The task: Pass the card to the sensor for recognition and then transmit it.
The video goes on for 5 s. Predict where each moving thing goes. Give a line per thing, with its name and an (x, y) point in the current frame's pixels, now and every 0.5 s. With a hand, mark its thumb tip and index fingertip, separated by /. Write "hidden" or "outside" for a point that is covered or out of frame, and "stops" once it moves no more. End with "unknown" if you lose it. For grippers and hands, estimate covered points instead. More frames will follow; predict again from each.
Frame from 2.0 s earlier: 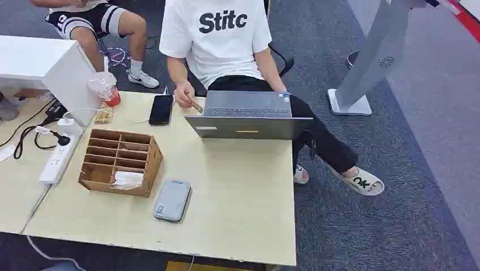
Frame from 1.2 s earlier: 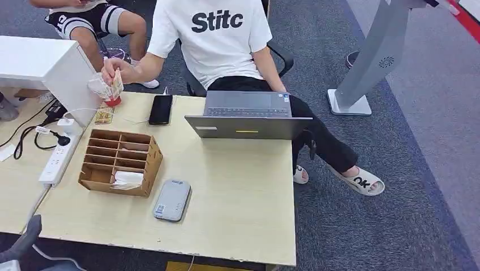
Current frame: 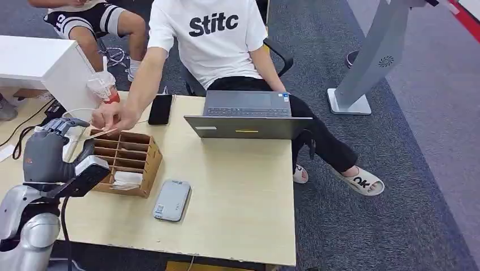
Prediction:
pale printed card: (103, 133) (100, 138) (131, 147) (143, 165) (155, 184) (160, 195) (154, 193) (142, 180) (118, 147) (84, 107) (73, 85)
gold patterned card: (103, 133) (100, 138) (131, 147) (142, 166) (154, 185) (159, 197) (153, 195) (143, 189) (132, 189) (122, 189) (122, 189)
robot hand: (90, 141)/(88, 124) (87, 140)/(89, 133) (120, 149)/(122, 141) (134, 167)/(138, 160) (149, 185)/(154, 179) (156, 196)/(162, 190) (151, 194)/(156, 186) (140, 181)/(143, 172) (115, 147)/(117, 138) (82, 107)/(83, 97) (64, 91)/(58, 74)
human hand: (109, 127)/(100, 127) (121, 118)/(115, 121) (120, 124)/(114, 127) (121, 127)/(112, 130) (123, 130)/(111, 134) (124, 132)/(109, 136) (124, 132)/(109, 136) (122, 130)/(108, 135) (111, 123)/(103, 131) (91, 104)/(89, 118) (84, 82)/(79, 92)

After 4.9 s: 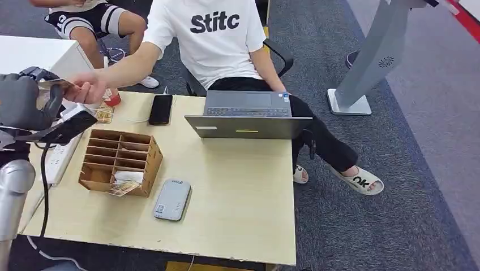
pale printed card: (57, 85) (137, 85) (140, 104) (139, 108) stops
robot hand: (57, 87)/(59, 79) (91, 109)/(52, 54) (144, 152)/(129, 101) (156, 187)/(158, 139) (139, 213)/(147, 165) (123, 213)/(136, 169) (127, 209)/(139, 165) (118, 212)/(127, 168) (113, 207)/(121, 163) (111, 207)/(115, 163) (114, 206)/(120, 166)
human hand: (70, 82)/(66, 94) (139, 79)/(133, 84) (169, 99)/(147, 104) (175, 104)/(151, 108) (175, 104)/(151, 109) (163, 97)/(146, 106) (159, 96)/(145, 107) (155, 108)/(149, 115) (157, 110)/(149, 116) (156, 111)/(149, 116) (161, 103)/(149, 116)

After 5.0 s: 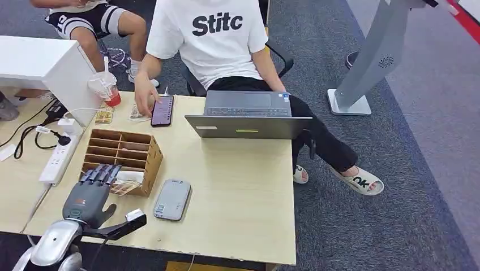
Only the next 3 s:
gold patterned card: (122, 189) (124, 187) (125, 185) (121, 180) (96, 153) (49, 117) (58, 96)
robot hand: (114, 206)/(120, 166) (117, 198)/(120, 172) (116, 189)/(119, 179) (110, 184)/(113, 174) (86, 158)/(88, 149) (45, 123)/(46, 112) (49, 114)/(43, 94)
human hand: (161, 103)/(149, 116) (159, 102)/(150, 114) (158, 105)/(149, 114) (169, 101)/(149, 110) (147, 98)/(131, 110) (88, 95)/(74, 110) (54, 89)/(46, 101)

